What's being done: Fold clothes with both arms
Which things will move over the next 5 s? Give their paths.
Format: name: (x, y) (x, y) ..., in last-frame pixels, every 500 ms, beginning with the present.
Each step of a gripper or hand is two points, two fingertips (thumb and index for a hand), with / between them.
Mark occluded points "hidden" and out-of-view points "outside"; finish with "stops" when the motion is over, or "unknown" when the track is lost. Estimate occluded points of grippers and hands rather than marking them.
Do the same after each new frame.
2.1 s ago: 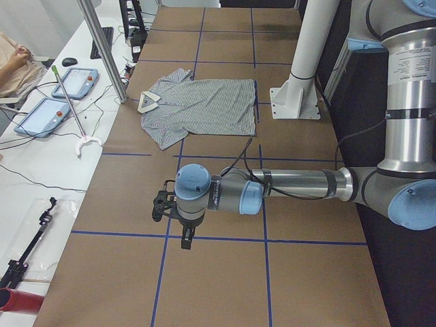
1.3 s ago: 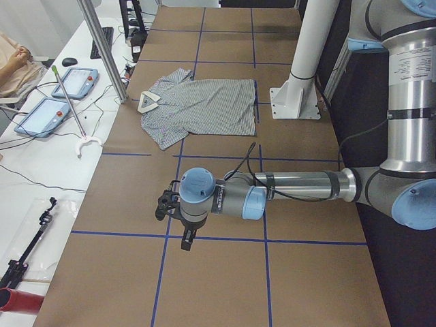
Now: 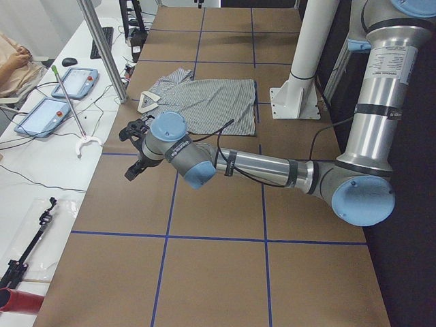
robot's left gripper: (132, 176)/(151, 160) (147, 159)/(164, 145) (154, 157)/(170, 144) stops
robot's right gripper: (199, 11)/(196, 6) (187, 32)/(187, 27) (177, 56)/(180, 52) (177, 67)/(179, 64) (179, 71)/(181, 68) (179, 71)/(181, 69) (180, 70)/(180, 70) (176, 68)/(176, 68) (172, 75)/(172, 75) (173, 82)/(173, 82) (174, 86)/(175, 85)

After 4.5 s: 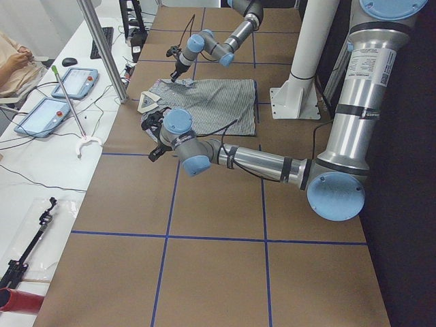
robot's left gripper: (155, 158)/(171, 144) (155, 158)/(171, 144) (155, 159)/(170, 145) (152, 161)/(163, 147) (156, 148)/(161, 138) (158, 146)/(162, 137) (158, 148)/(162, 140) (161, 149)/(164, 141) (161, 150)/(163, 143) stops
robot's right gripper: (173, 82)/(173, 82) (174, 86)/(175, 85) (169, 84)/(174, 78) (170, 64)/(173, 56) (179, 36)/(179, 30) (180, 32)/(180, 27) stops

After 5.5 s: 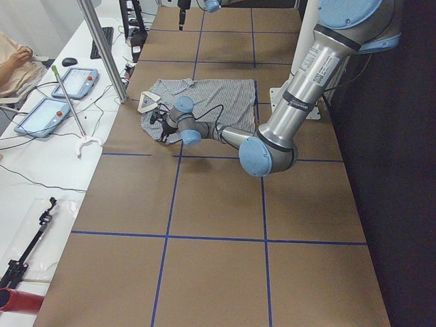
human hand on the left: (27, 49)/(32, 53) (27, 49)/(32, 52) (27, 48)/(33, 52) (28, 47)/(34, 51) (28, 46)/(36, 49) (26, 45)/(34, 43) (24, 43)/(32, 38) (21, 40)/(28, 37) (21, 40)/(26, 38) (23, 42)/(29, 42) (25, 44)/(32, 45)
human hand on the right: (26, 46)/(31, 51) (26, 46)/(32, 50) (27, 45)/(32, 49) (28, 45)/(33, 47) (30, 44)/(36, 43) (29, 42)/(35, 40) (28, 41)/(34, 38) (25, 40)/(29, 42) (24, 40)/(27, 45) (26, 41)/(29, 46) (27, 43)/(31, 48)
robot's left gripper: (161, 141)/(161, 141) (162, 122)/(162, 122) (171, 110)/(171, 110) (171, 108)/(171, 108) (174, 108)/(176, 98) (190, 108)/(194, 95) (222, 118)/(224, 104) (241, 133)/(241, 120) (248, 133)/(248, 129) (249, 135)/(248, 130) (250, 136)/(250, 132)
robot's right gripper: (181, 32)/(181, 27) (181, 32)/(181, 27) (180, 32)/(180, 27) (181, 32)/(181, 27) (184, 37)/(186, 32) (210, 55)/(213, 50) (239, 70)/(242, 65) (245, 72)/(248, 67) stops

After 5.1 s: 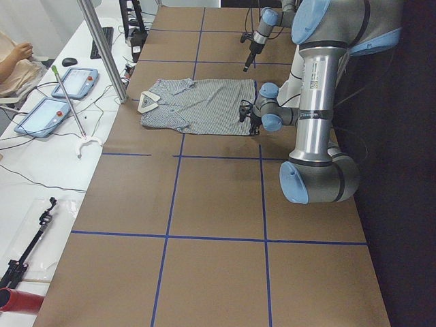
striped polo shirt: (200, 107) (200, 107) (200, 107) (200, 107) (200, 107) (200, 107) (200, 107) (209, 104) (218, 101) (218, 101) (212, 105)
human hand on the right: (27, 43)/(31, 48) (28, 43)/(32, 47) (28, 42)/(33, 46) (27, 40)/(30, 40) stops
robot's left gripper: (251, 136)/(251, 132) (253, 135)/(252, 133) (253, 134)/(253, 133) (253, 133)/(253, 133) (254, 132)/(254, 132) (254, 132)/(254, 132) (254, 132)/(254, 131) (256, 124)/(256, 123) (271, 93)/(271, 93) (262, 86)/(262, 86) (217, 97)/(217, 97)
robot's right gripper: (244, 72)/(248, 67) (244, 72)/(248, 67) (246, 74)/(249, 68) (247, 79)/(249, 73) (251, 82)/(252, 78) (252, 83)/(253, 81) (252, 82)/(252, 82) (251, 75)/(251, 74) (257, 48)/(257, 48) (252, 41)/(252, 41) (221, 49)/(221, 49)

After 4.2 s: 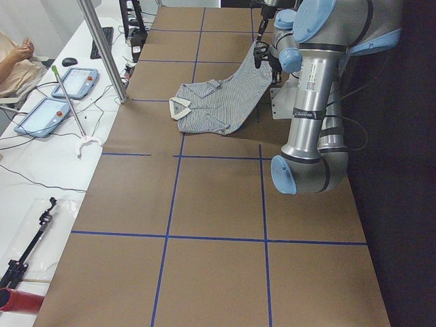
striped polo shirt: (222, 99) (215, 103) (209, 106) (205, 108) stops
human hand on the right: (27, 41)/(28, 38) (27, 41)/(28, 38) (27, 40)/(29, 38) (27, 40)/(29, 39) (25, 41)/(29, 41) (23, 41)/(29, 43) (24, 42)/(30, 46) (29, 45)/(35, 49) stops
robot's left gripper: (273, 85)/(273, 84) (241, 91)/(241, 90) (203, 104)/(203, 104) (183, 122)/(183, 122) (177, 131)/(177, 130) (178, 133)/(179, 128) (188, 131)/(193, 118) (217, 134)/(219, 122) (224, 132)/(224, 128) (225, 136)/(226, 132) (228, 136)/(228, 132)
robot's right gripper: (258, 41)/(258, 41) (240, 45)/(240, 45) (209, 55)/(209, 55) (191, 70)/(191, 70) (184, 79)/(184, 79) (181, 78)/(182, 77) (179, 72)/(182, 66) (182, 68)/(184, 61) stops

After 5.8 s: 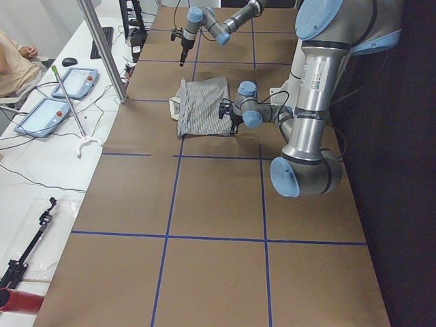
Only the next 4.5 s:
striped polo shirt: (204, 108) (201, 109) (192, 115) (181, 122) (175, 126) stops
robot's left gripper: (231, 134)/(231, 134) (224, 136)/(224, 135) (188, 145)/(188, 145) (148, 150)/(149, 150) (137, 155)/(139, 153) (137, 155)/(146, 145) stops
robot's right gripper: (181, 67)/(184, 60) (182, 68)/(184, 60) (182, 68)/(184, 60) (182, 68)/(185, 60) (182, 69)/(185, 61) (175, 81)/(182, 76) (170, 93)/(177, 90) (170, 99)/(176, 97) (170, 101)/(175, 100) (175, 98)/(175, 98)

